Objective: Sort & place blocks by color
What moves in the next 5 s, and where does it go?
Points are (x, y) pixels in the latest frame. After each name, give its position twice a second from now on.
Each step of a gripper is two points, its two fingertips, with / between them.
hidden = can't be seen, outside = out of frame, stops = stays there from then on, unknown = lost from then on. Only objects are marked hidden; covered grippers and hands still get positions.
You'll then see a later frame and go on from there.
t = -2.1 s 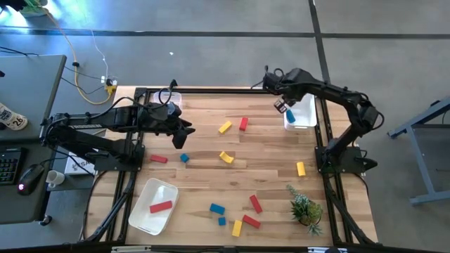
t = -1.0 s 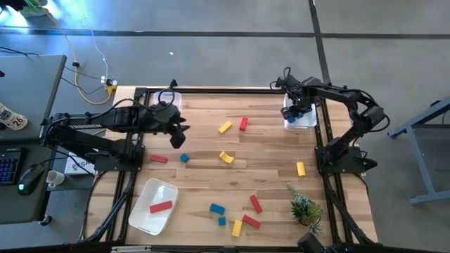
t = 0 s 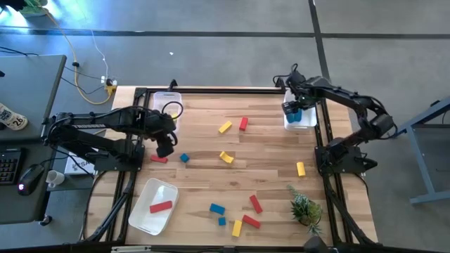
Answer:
red block: (159, 159) (159, 159) (159, 159) hidden (159, 159) (159, 159) (159, 158) (162, 158) (160, 164) (156, 183) (157, 198)
robot's left gripper: (169, 134)/(172, 141) (163, 141)/(164, 151) (162, 145)/(162, 155) (160, 151)/(159, 161) (160, 153)/(159, 163) (162, 154)/(161, 163) (161, 157)/(161, 160) (166, 154)/(166, 157) (164, 158)/(165, 161) (159, 181)/(162, 183) (159, 192)/(162, 195)
robot's right gripper: (295, 110)/(303, 108) (286, 93)/(294, 92) (282, 87)/(290, 86) (282, 87)/(290, 86) (282, 87)/(290, 86) (282, 87)/(290, 86) (282, 87)/(290, 86) (282, 87)/(290, 86) (276, 93)/(283, 90) (268, 98)/(274, 94) (263, 101)/(268, 95)

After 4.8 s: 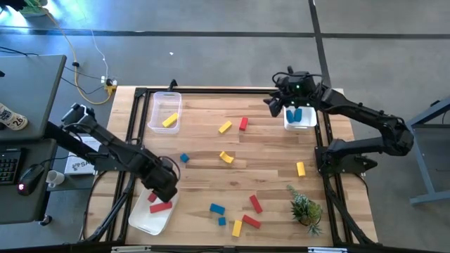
red block: (155, 194) (160, 204) (163, 199) (165, 197) stops
robot's left gripper: (157, 189)/(160, 191) (162, 197)/(165, 200) (159, 197)/(165, 202) (160, 194)/(166, 200) (174, 167)/(180, 172) (178, 132)/(184, 136) (176, 121)/(182, 127) (174, 117)/(181, 123) stops
robot's right gripper: (263, 100)/(269, 95) (263, 102)/(268, 97) (263, 103)/(268, 97) (255, 107)/(258, 100) (247, 112)/(251, 103) (241, 113)/(244, 104) (223, 120)/(227, 111) (218, 135)/(221, 127) (222, 148)/(226, 139) (225, 160)/(229, 151) (227, 162)/(232, 154)

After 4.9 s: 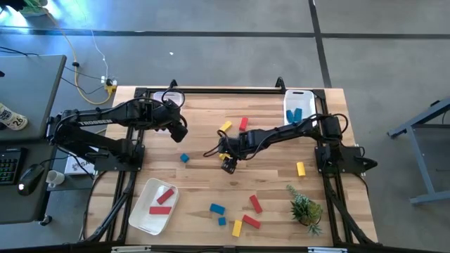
yellow arch block: (226, 157) (226, 157) (226, 157) (218, 150) (207, 141) (205, 136) (201, 134) (201, 134) (200, 131) (199, 129) (197, 127)
robot's left gripper: (175, 117)/(181, 123) (176, 119)/(181, 125) (176, 119)/(181, 126) (177, 125)/(183, 131) (184, 129)/(190, 132) (189, 127)/(195, 129) (189, 127)/(196, 129) (190, 127)/(196, 129) (191, 130)/(199, 133) stops
robot's right gripper: (226, 162)/(231, 153) (228, 163)/(233, 155) (229, 159)/(232, 155) (225, 157)/(228, 153) (211, 144)/(212, 139) (208, 138)/(209, 133) (202, 136)/(204, 132) (201, 136)/(202, 132) (201, 133)/(203, 128) stops

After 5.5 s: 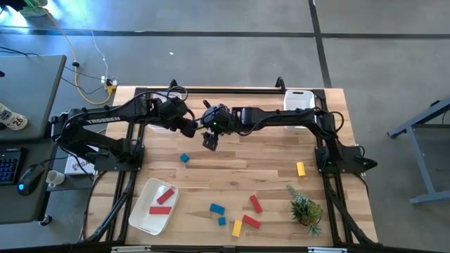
yellow arch block: (195, 124) hidden hidden hidden hidden (163, 115) (162, 114) hidden hidden (162, 114) (162, 114)
robot's left gripper: (187, 125)/(191, 127) (169, 114)/(173, 116) (160, 113)/(164, 115) (158, 112)/(162, 115) (156, 111)/(163, 117) (163, 110)/(170, 116) (177, 121)/(183, 128) (177, 139)/(182, 146) (174, 148)/(177, 157) stops
robot's right gripper: (202, 133)/(207, 123) (203, 134)/(207, 123) (204, 139)/(210, 129) (213, 143)/(221, 135) (219, 152)/(227, 144) (230, 173)/(237, 164) (243, 185)/(248, 174) (245, 194)/(253, 184) (249, 204)/(259, 196) (251, 208)/(262, 201) (252, 211)/(262, 203)

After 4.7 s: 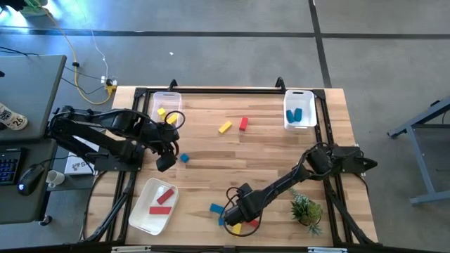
red block: hidden hidden hidden hidden hidden (217, 179) (207, 170) (199, 166) (193, 164) (193, 164) (189, 168)
robot's left gripper: (174, 150)/(177, 159) (174, 150)/(176, 159) (174, 150)/(176, 159) (174, 150)/(176, 159) (180, 150)/(181, 159) (185, 149)/(184, 160) (188, 149)/(186, 160) (191, 153)/(187, 165) (193, 153)/(189, 165) (191, 158)/(190, 161) (189, 162)/(188, 164)
robot's right gripper: (252, 208)/(262, 201) (252, 211)/(261, 204) (254, 212)/(259, 208) (251, 210)/(254, 207) (228, 201)/(230, 198) (221, 186)/(222, 182) (207, 173)/(207, 170) (198, 167)/(198, 165) (193, 166)/(193, 164) stops

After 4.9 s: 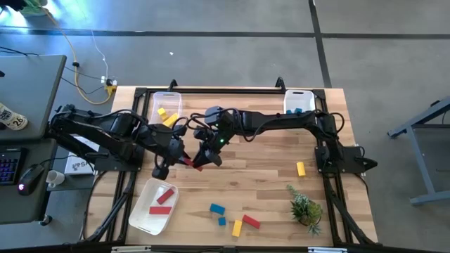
red block: (193, 164) (174, 181) (146, 200) (145, 202) hidden hidden hidden hidden hidden hidden (146, 200)
robot's left gripper: (190, 161)/(189, 163) (171, 179)/(170, 181) (143, 197)/(142, 199) (142, 202)/(141, 204) (147, 199)/(146, 201) (147, 196)/(145, 200) (148, 195)/(145, 202) (148, 195)/(145, 203) (153, 195)/(150, 203) (166, 184)/(164, 192) (180, 177)/(179, 184)
robot's right gripper: (193, 165)/(193, 162) (194, 166)/(194, 161) (197, 165)/(198, 158) (205, 170)/(208, 163) (206, 176)/(210, 169) (208, 190)/(212, 183) (209, 196)/(213, 188) (211, 204)/(216, 194) (215, 213)/(220, 201) (217, 214)/(221, 203) (217, 213)/(221, 205)

